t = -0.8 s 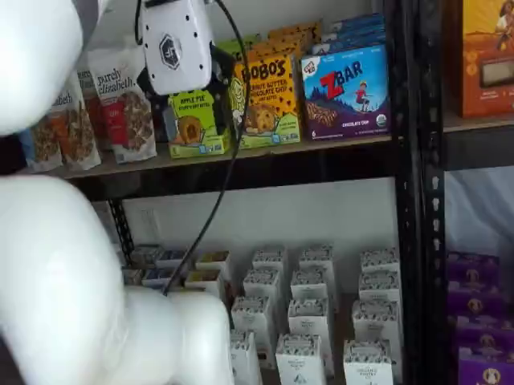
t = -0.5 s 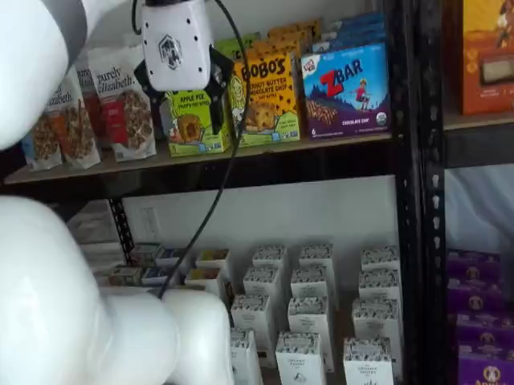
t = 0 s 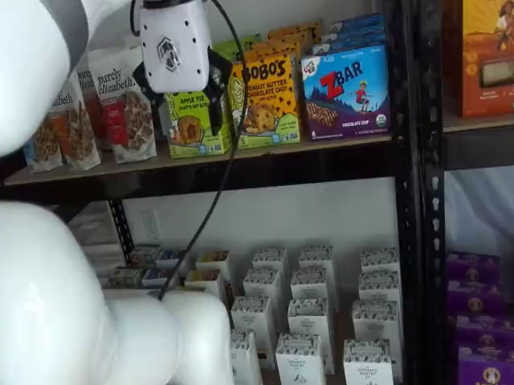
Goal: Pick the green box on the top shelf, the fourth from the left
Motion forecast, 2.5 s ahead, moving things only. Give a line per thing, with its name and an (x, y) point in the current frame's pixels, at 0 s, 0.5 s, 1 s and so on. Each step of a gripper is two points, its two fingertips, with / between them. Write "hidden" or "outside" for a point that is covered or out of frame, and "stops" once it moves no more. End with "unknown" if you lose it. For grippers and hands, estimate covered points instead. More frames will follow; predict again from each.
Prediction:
white gripper with black fingers: (158, 139)/(215, 135) (159, 132)/(210, 128) (159, 126)/(205, 121) (162, 118)/(205, 113) (166, 110)/(205, 106) (169, 102)/(206, 98)

